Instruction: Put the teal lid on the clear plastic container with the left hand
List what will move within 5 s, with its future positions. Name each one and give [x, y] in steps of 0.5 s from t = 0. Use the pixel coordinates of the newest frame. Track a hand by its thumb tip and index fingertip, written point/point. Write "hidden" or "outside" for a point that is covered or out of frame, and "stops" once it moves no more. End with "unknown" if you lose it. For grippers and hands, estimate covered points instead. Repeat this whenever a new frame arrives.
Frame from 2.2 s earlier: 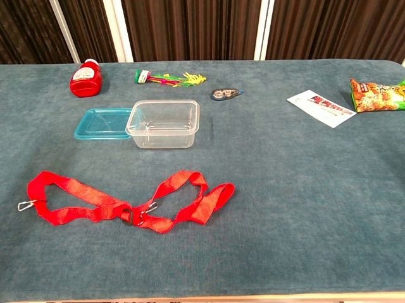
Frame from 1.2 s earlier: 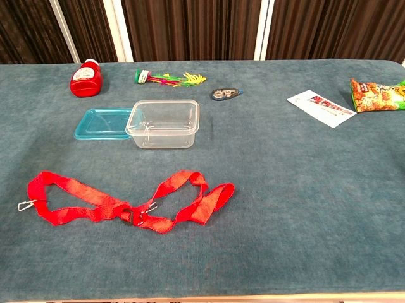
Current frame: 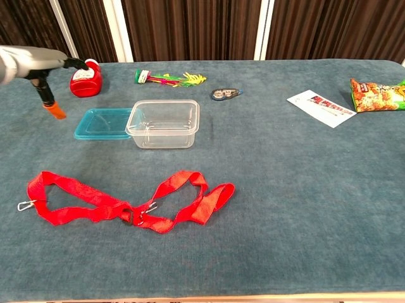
teal plastic lid: [109, 124] [109, 124] [109, 124] [109, 124] [109, 124] [110, 123] [110, 123] [110, 123] [108, 120] [101, 113] [97, 97]
left robot hand: [63, 117]/[86, 68] [86, 132]/[110, 87] [93, 140]/[118, 97] [99, 143]/[120, 102] [101, 142]/[119, 104] [101, 142]/[117, 107] [102, 143]/[118, 107] [102, 142]/[119, 107] [100, 139]/[116, 104] [94, 131]/[109, 96] [88, 116]/[106, 80]

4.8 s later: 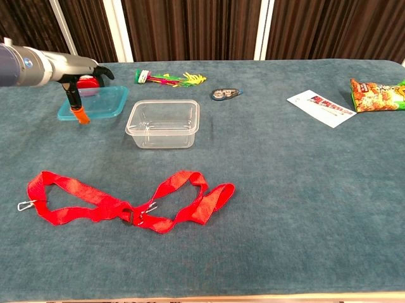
teal plastic lid: [94, 104] [103, 87] [131, 80] [148, 92] [157, 100] [160, 106] [162, 112] [164, 114] stops
left robot hand: [85, 122]/[102, 86] [92, 107]/[112, 69] [121, 100]/[141, 62] [139, 113]/[156, 74] [150, 121]/[164, 82] [154, 128]/[167, 90] [156, 133]/[169, 95] [157, 136]/[169, 97] stops

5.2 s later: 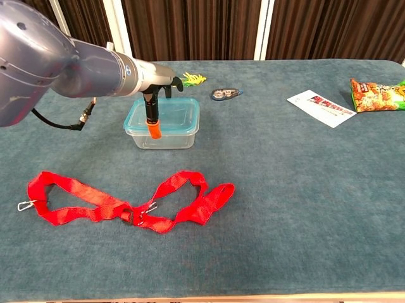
left robot hand: [157, 138]/[169, 98] [159, 140]/[169, 99] [158, 140]/[169, 98] [154, 140]/[171, 94] [147, 129]/[168, 80] [153, 93]/[163, 76] [166, 88]/[166, 86] [174, 93]/[171, 92] [181, 98]/[177, 97] [186, 103]/[183, 102] [190, 106]/[186, 104]

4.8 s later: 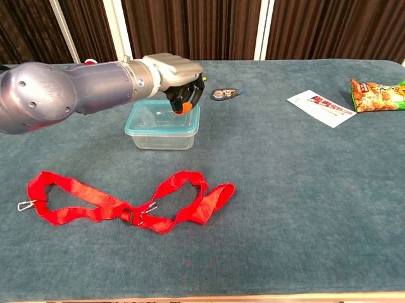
left robot hand: [190, 105]/[187, 104] [189, 107]/[186, 105] [190, 109]/[186, 106] [188, 107]/[184, 105] [185, 86]/[187, 88] [180, 109]/[182, 111] [185, 114]/[187, 117] [184, 115]/[186, 118] [185, 122]/[187, 124] [184, 126]/[186, 128] [183, 127]/[184, 130]

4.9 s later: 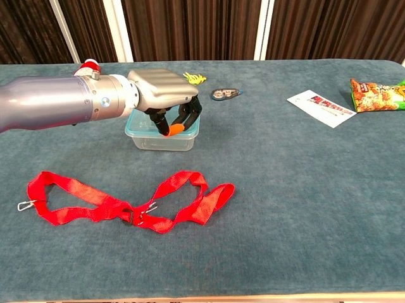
left robot hand: [182, 127]/[184, 129] [184, 130]/[186, 132] [185, 133]/[186, 135] [185, 134]/[186, 136] [184, 135]/[186, 137] [186, 136]/[188, 138] [187, 138]/[189, 140] [184, 133]/[186, 135] [168, 95]/[181, 84] [32, 93]/[51, 31] outside

